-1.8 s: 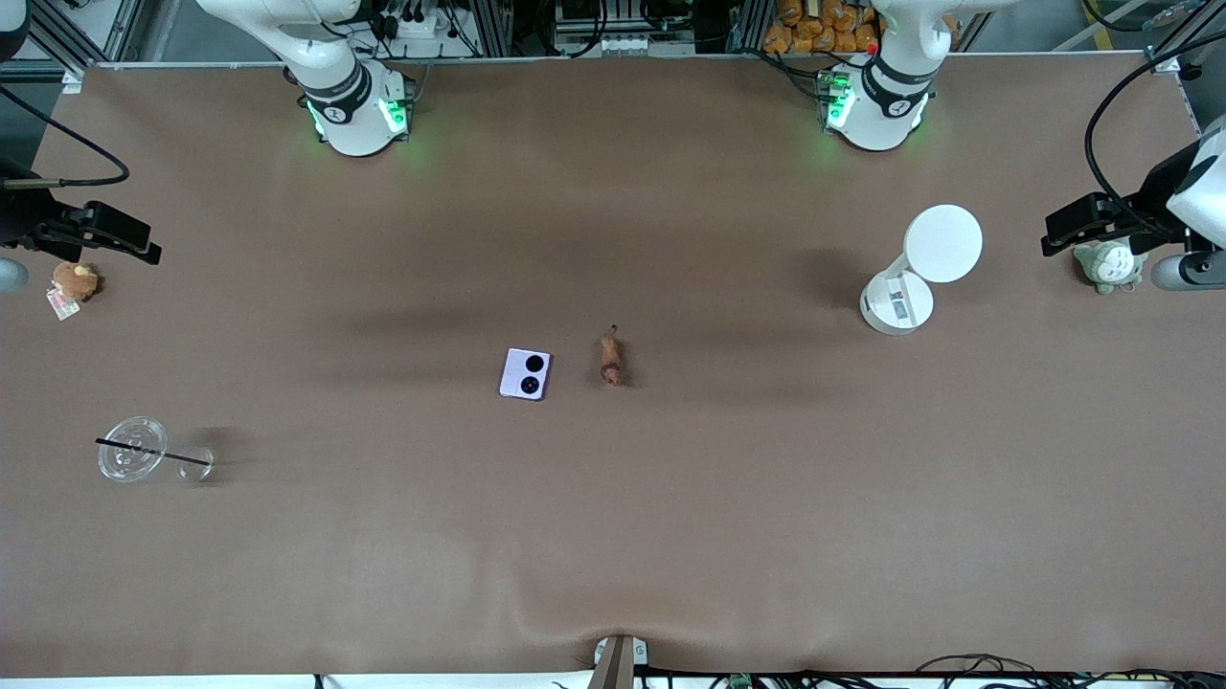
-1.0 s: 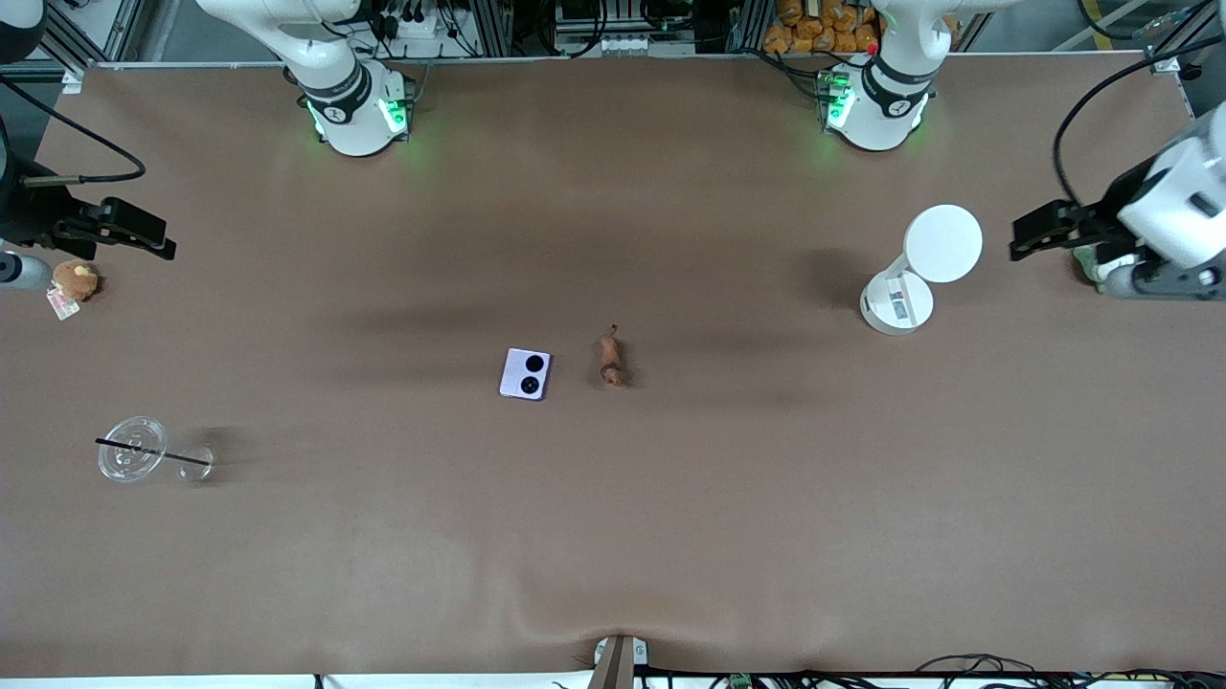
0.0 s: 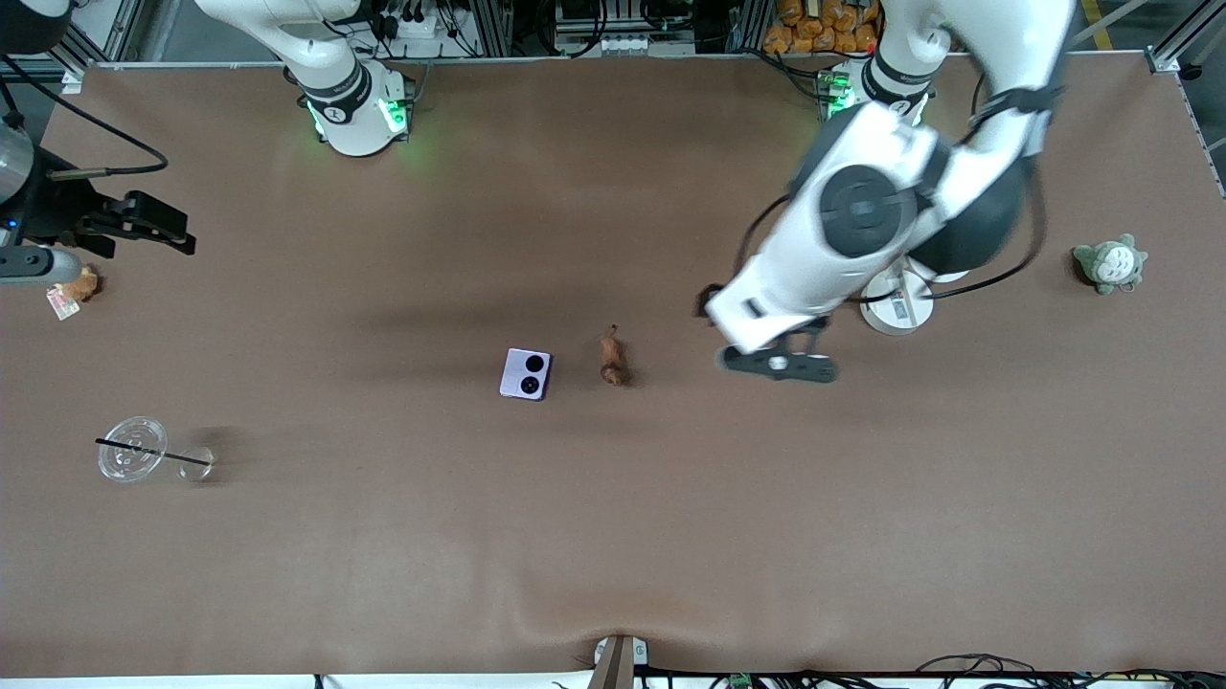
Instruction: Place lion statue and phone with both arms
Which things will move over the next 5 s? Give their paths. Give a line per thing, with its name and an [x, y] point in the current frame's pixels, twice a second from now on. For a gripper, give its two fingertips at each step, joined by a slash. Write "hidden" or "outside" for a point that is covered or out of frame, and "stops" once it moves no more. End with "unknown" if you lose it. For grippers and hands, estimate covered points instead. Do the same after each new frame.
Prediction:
robot's left gripper: [716, 323]/[781, 332] [598, 317]/[656, 316] [592, 357]/[645, 353] [592, 363]/[642, 359] [597, 357]/[627, 355] [609, 364]/[627, 362] [702, 362]/[721, 360] [777, 328]/[796, 327] [803, 323]/[821, 323] [797, 312]/[815, 313] [788, 314]/[824, 317]
robot's right gripper: [117, 249]/[192, 245] [102, 249]/[177, 248] [99, 247]/[174, 249] [99, 247]/[174, 249] [113, 248]/[188, 251] [171, 251]/[245, 254] [290, 290]/[359, 293] [411, 339]/[472, 341] [458, 360]/[513, 363] [490, 368]/[540, 376] [498, 369]/[546, 379]

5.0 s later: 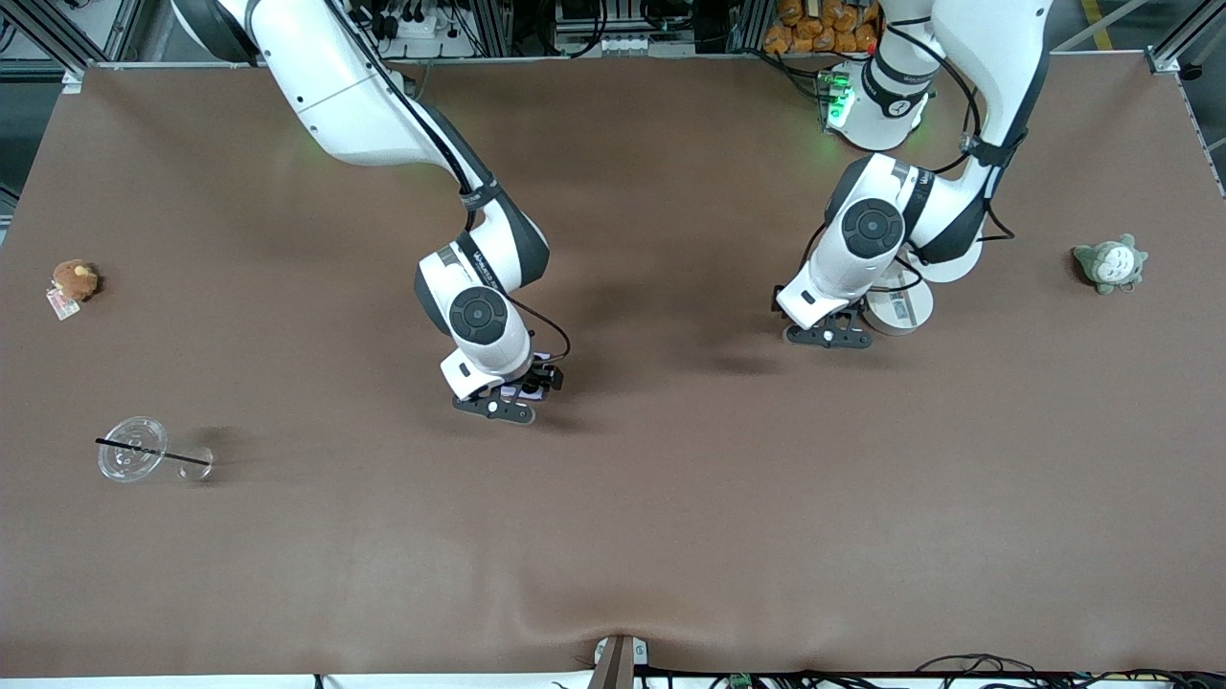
lavender flip phone: [525, 373] [525, 373] [516, 380] [443, 409] [320, 449] [266, 467] stops
robot's left gripper: [787, 316]/[826, 318] [817, 353]/[878, 352] [898, 358]/[967, 349] [955, 297]/[1033, 286] [1026, 248]/[1108, 242] [1024, 245]/[1106, 240] [1051, 234]/[1133, 226] [1050, 221]/[1132, 218] [1048, 219]/[1131, 217] [1068, 219]/[1149, 215] [1069, 218]/[1150, 213]
robot's right gripper: [498, 369]/[546, 379] [497, 375]/[544, 384] [499, 380]/[540, 388] [428, 419]/[474, 428] [265, 466]/[316, 467] [247, 483]/[295, 482] [237, 478]/[284, 478] [231, 477]/[284, 476] [208, 480]/[265, 478] [196, 437]/[259, 432] [120, 350]/[193, 347]

